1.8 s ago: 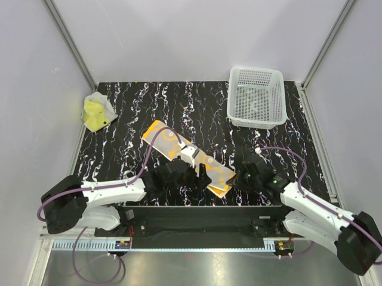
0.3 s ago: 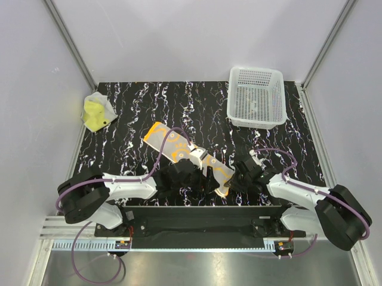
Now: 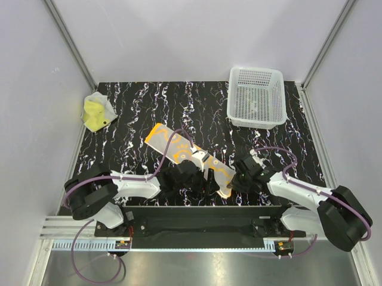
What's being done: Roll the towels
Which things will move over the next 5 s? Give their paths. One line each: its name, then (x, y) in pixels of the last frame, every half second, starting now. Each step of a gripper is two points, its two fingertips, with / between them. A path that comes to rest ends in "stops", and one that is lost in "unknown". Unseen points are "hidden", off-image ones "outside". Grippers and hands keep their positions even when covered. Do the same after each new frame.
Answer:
robot's left gripper: (207, 181)/(219, 187) (207, 176)/(219, 182) (202, 176)/(214, 182) (200, 175)/(213, 181) (206, 162)/(217, 166) (214, 158)/(224, 162) (208, 162)/(219, 164) (213, 166)/(223, 168) (211, 170)/(222, 174) (209, 170)/(220, 173) (199, 172)/(211, 175)
robot's right gripper: (229, 186)/(229, 186) (225, 174)/(225, 174) (205, 164)/(223, 169) (200, 151)/(219, 156) (228, 165)/(242, 175) (221, 168)/(233, 178) (219, 169)/(222, 172) (225, 170)/(225, 170) (227, 169)/(228, 169) (219, 168)/(227, 172) (212, 166)/(221, 171)

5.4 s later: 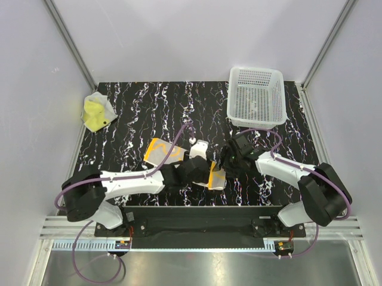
robot's left gripper: (196, 168)/(209, 172) (214, 181)/(228, 191) (220, 183)/(227, 188) (220, 185)/(220, 185) (214, 182)/(214, 182) (203, 178)/(203, 178) (198, 176)/(198, 176) (192, 180)/(192, 180) (195, 179)/(195, 179) (188, 181)/(204, 180) (200, 183)/(215, 192)
robot's right gripper: (213, 170)/(224, 175) (212, 169)/(222, 174) (211, 168)/(221, 173) (212, 169)/(222, 174) (219, 155)/(233, 162) (221, 151)/(235, 159) (216, 162)/(227, 170) (208, 167)/(218, 175) (205, 172)/(207, 174) stops

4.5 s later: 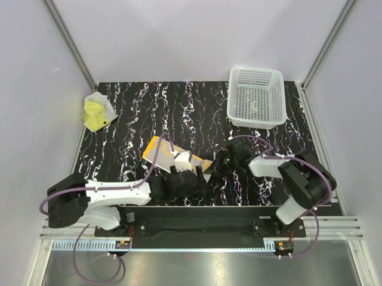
robot's left gripper: (189, 181)/(205, 181) (200, 183)/(214, 192) (207, 184)/(208, 185) (206, 186)/(206, 186) (204, 184)/(204, 184) (197, 178)/(197, 178) (194, 177)/(194, 177) (190, 176)/(190, 176) (188, 175)/(190, 173) (200, 175)/(209, 179) (198, 183)/(209, 190)
robot's right gripper: (205, 173)/(206, 174) (207, 174)/(209, 175) (208, 174)/(209, 175) (205, 168)/(220, 176) (218, 154)/(234, 163) (213, 166)/(225, 176) (204, 166)/(216, 176) (197, 167)/(203, 172) (199, 169)/(201, 171) (204, 172)/(205, 173) (204, 173)/(206, 174)

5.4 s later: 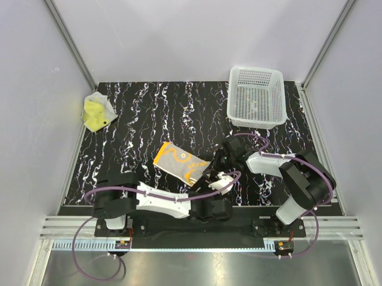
grey and orange patterned towel: (182, 164) (183, 165) (187, 167) (191, 168) (192, 168) (192, 167) (192, 168) (191, 168) (191, 170) (192, 172) (193, 173)
robot's left gripper: (199, 181)/(212, 190) (197, 179)/(202, 183) (199, 182)/(200, 183) (204, 185)/(205, 185) (202, 183)/(203, 184) (203, 181)/(204, 181) (202, 180)/(203, 179) (201, 177)/(202, 177) (196, 179)/(200, 175) (191, 171)/(201, 172) (201, 180)/(214, 187)
robot's right gripper: (204, 173)/(206, 174) (205, 174)/(206, 175) (202, 172)/(212, 178) (216, 151)/(232, 160) (221, 159)/(236, 169) (216, 167)/(227, 177) (208, 170)/(219, 178) (203, 168)/(209, 173) (202, 170)/(205, 172) (205, 172)/(209, 174) (205, 174)/(209, 176)

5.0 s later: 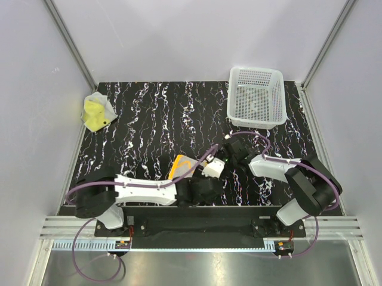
grey and orange patterned towel: (193, 173) (193, 173) (193, 173) (193, 174) (195, 174) (201, 175) (205, 177) stops
robot's left gripper: (201, 180)/(214, 187) (199, 180)/(210, 186) (204, 184)/(204, 184) (204, 185)/(205, 185) (203, 186)/(204, 186) (205, 182)/(206, 182) (208, 184)/(209, 183) (211, 184)/(211, 184) (212, 184)/(212, 184) (212, 185)/(213, 185) (206, 181)/(210, 181)
robot's right gripper: (205, 174)/(209, 176) (205, 175)/(209, 176) (204, 175)/(211, 178) (206, 166)/(222, 172) (218, 157)/(233, 166) (214, 166)/(225, 174) (211, 168)/(221, 175) (217, 175)/(230, 182) (216, 176)/(229, 184) (213, 176)/(219, 179) (213, 176)/(216, 177)

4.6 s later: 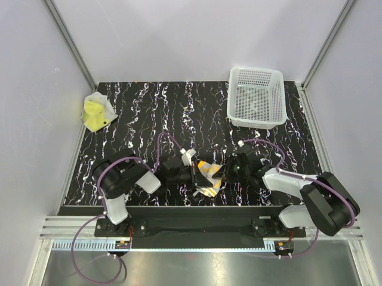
grey and orange patterned towel: (207, 178) (207, 178) (206, 177) (205, 177) (205, 177) (207, 176) (208, 174) (205, 171) (202, 169) (199, 167) (198, 167)
robot's left gripper: (212, 185)/(213, 185) (201, 178)/(208, 179) (202, 180)/(217, 189) (207, 184)/(221, 194) (208, 184)/(213, 187) (211, 185)/(211, 186) (208, 183)/(209, 183) (204, 176)/(204, 176) (200, 174)/(200, 174) (193, 170)/(193, 170) (194, 170)/(194, 170)
robot's right gripper: (213, 177)/(216, 178) (213, 176)/(215, 178) (212, 177)/(215, 178) (212, 177)/(215, 178) (213, 177)/(215, 179) (211, 175)/(227, 183) (222, 161)/(238, 171) (219, 164)/(234, 174) (210, 165)/(222, 174) (202, 167)/(214, 174) (196, 165)/(204, 170)

